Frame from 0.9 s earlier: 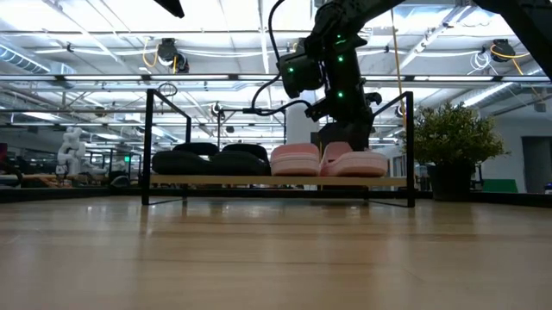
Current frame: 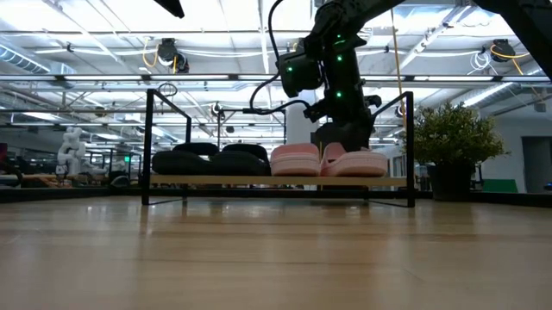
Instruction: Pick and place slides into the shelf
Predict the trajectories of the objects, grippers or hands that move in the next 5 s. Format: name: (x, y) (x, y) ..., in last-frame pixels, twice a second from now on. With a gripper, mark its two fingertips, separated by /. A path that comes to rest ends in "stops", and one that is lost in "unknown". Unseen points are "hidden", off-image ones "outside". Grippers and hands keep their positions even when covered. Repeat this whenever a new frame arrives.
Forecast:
robot's left gripper: (178, 18)/(183, 20) (178, 18)/(183, 20) (179, 18)/(183, 20) (165, 9)/(169, 11) outside (128, 14)/(124, 0) (127, 26)/(117, 6) (123, 44)/(110, 23) (124, 83)/(113, 65) (122, 123)/(116, 112) (124, 123)/(118, 111)
robot's right gripper: (356, 160)/(363, 153) (355, 154)/(362, 148) (332, 114)/(343, 113) (311, 13)/(320, 23) outside outside outside outside/(425, 13) (433, 12)/(420, 36) (441, 11)/(425, 35) (437, 53)/(424, 76)

